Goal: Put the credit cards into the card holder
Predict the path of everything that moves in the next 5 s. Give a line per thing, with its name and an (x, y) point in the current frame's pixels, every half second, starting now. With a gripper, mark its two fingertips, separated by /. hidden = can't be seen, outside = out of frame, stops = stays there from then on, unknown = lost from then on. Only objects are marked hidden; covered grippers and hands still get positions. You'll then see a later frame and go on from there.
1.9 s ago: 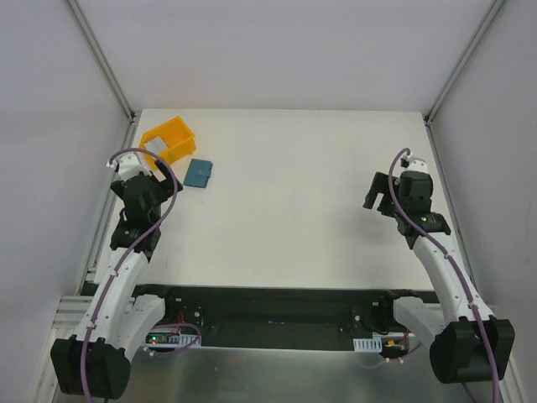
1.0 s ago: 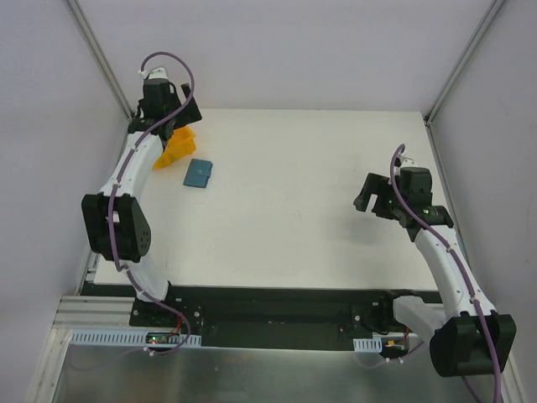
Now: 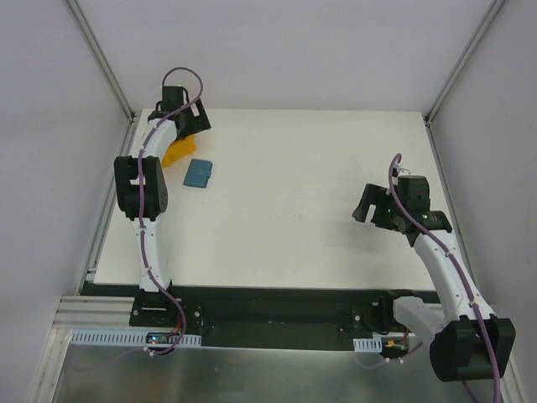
yellow plastic bin: (168, 143) (169, 146) (179, 151) (196, 159) (222, 171) (249, 184) (261, 188) (268, 189) stops
blue card holder: (198, 173) (198, 173) (201, 181) (205, 192) (208, 199) (210, 203) stops
robot's left gripper: (186, 135)/(209, 126) (190, 141)/(212, 132) (201, 148)/(221, 138) (214, 158)/(235, 146) (243, 170)/(264, 159) (270, 185)/(291, 174) (291, 187)/(313, 177) (257, 163)/(283, 158) (191, 190)/(216, 178) (190, 195)/(215, 183) (192, 197)/(217, 184)
robot's right gripper: (355, 214)/(381, 221) (354, 218)/(380, 225) (353, 221)/(379, 228) (352, 220)/(378, 228) (350, 222)/(375, 230) (345, 222)/(368, 232) (341, 218)/(361, 230) (315, 203)/(336, 211) (288, 181)/(310, 188) (285, 188)/(303, 192) (291, 191)/(303, 192)

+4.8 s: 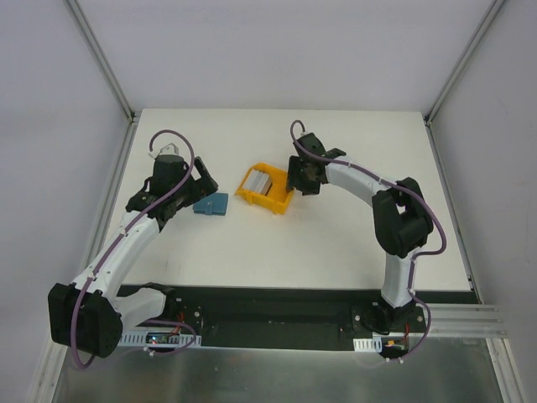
yellow plastic bin: (268, 189) (275, 191) (282, 194) (286, 197) stops
blue card holder: (211, 204) (211, 204) (211, 204) (211, 204) (211, 204) (211, 204) (214, 202) (220, 209) (246, 245) (255, 256) (255, 256)
robot's left gripper: (191, 196)/(216, 183) (193, 201)/(218, 188) (193, 205)/(219, 193) (194, 207)/(219, 196) (186, 199)/(210, 186) (189, 203)/(207, 192) (199, 204)/(205, 199) (206, 208)/(206, 208) (233, 248)/(233, 248) (229, 255)/(248, 246) (225, 235)/(247, 232)
robot's right gripper: (289, 191)/(303, 193) (295, 192)/(303, 192) (305, 190)/(310, 189) (306, 190)/(311, 188) (306, 181)/(317, 179) (309, 176)/(320, 175) (310, 184)/(322, 183) (310, 191)/(321, 190) (311, 213)/(322, 214) (302, 247)/(312, 249) (280, 259)/(290, 262)

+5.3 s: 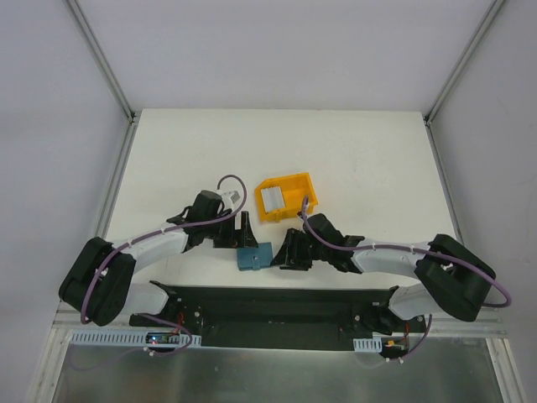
blue card holder: (255, 256) (260, 259) (263, 257) (264, 256) (266, 257) (268, 258) (268, 257) (268, 254) (267, 256) stops
robot's left gripper: (240, 244)/(258, 244) (246, 250)/(257, 249) (248, 255)/(255, 255) (247, 251)/(260, 250) (255, 258)/(262, 258) (259, 258)/(262, 257) stops
robot's right gripper: (271, 264)/(279, 266) (270, 265)/(278, 269) (272, 254)/(283, 256) (275, 254)/(287, 255) (273, 254)/(284, 256) (273, 254)/(283, 256) (274, 253)/(283, 255) (272, 250)/(279, 248) (271, 255)/(278, 252) (270, 260)/(275, 258) (270, 260)/(270, 260)

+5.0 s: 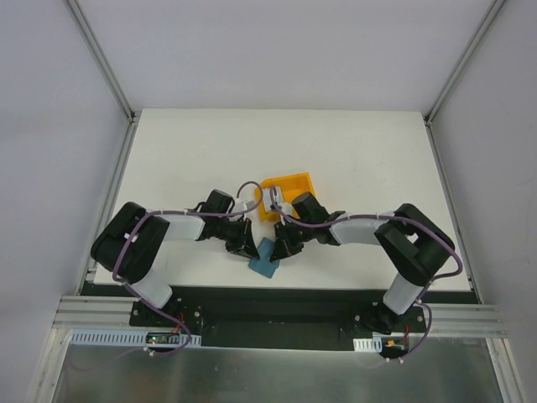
blue card holder: (266, 258) (265, 258) (263, 258) (259, 258) (254, 255) (254, 256) (256, 257) (255, 256) stops
robot's left gripper: (259, 255)/(260, 255) (256, 253)/(256, 253) (256, 256)/(256, 256) (251, 258)/(251, 258) (246, 256)/(246, 256) (246, 257)/(246, 256) (232, 259)/(251, 255) (236, 248)/(258, 245) (242, 249)/(257, 247) (249, 247)/(252, 247) (246, 248)/(250, 248)
robot's right gripper: (270, 260)/(270, 260) (274, 271)/(275, 269) (284, 269)/(294, 267) (274, 261)/(289, 264) (261, 252)/(276, 254) (271, 257)/(275, 257) (274, 255)/(274, 255) (266, 250)/(266, 250) stops

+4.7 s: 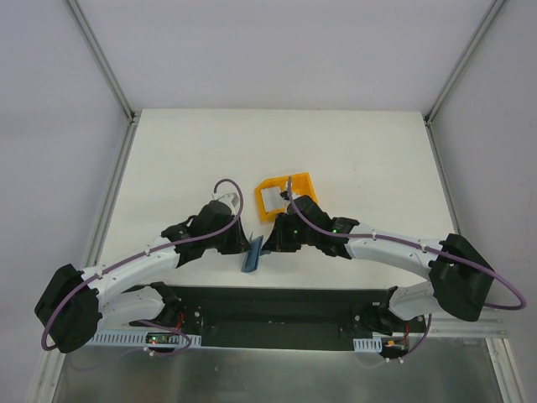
robot's left gripper: (249, 247)/(251, 247) (246, 248)/(249, 248) (243, 250)/(244, 250) (240, 253)/(240, 253) (241, 255)/(241, 255) (240, 257)/(240, 257) (239, 261)/(239, 261) (241, 255)/(241, 255) stops
robot's right gripper: (264, 248)/(264, 248) (264, 249)/(264, 249) (260, 245)/(260, 245) (270, 249)/(270, 249) (293, 263)/(297, 264) (285, 248)/(290, 248) (280, 252)/(287, 252) (266, 251)/(278, 250) (255, 245)/(267, 243) (248, 256)/(255, 254) (249, 253)/(255, 252)

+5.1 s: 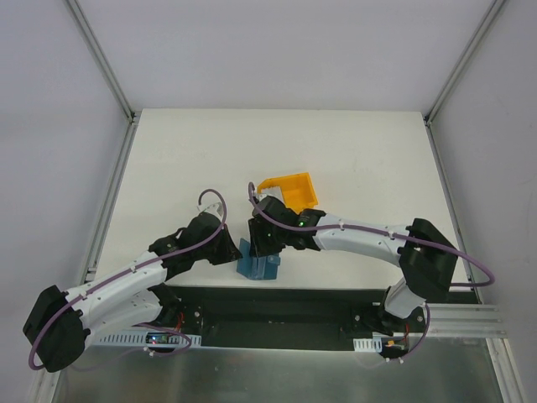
robot's left gripper: (242, 255)/(242, 255) (237, 262)/(237, 262) (236, 264)/(236, 264) (237, 262)/(237, 262) (239, 259)/(239, 259) (240, 256)/(240, 256) (240, 256)/(240, 256) (240, 256)/(240, 256) (238, 259)/(238, 259) (235, 265)/(236, 265) (235, 265)/(236, 264)
robot's right gripper: (251, 254)/(257, 252) (252, 258)/(260, 257) (268, 261)/(276, 259) (269, 262)/(278, 260) (265, 260)/(278, 257) (252, 254)/(267, 250) (268, 252)/(278, 249) (260, 244)/(265, 241) (272, 265)/(275, 264) stops

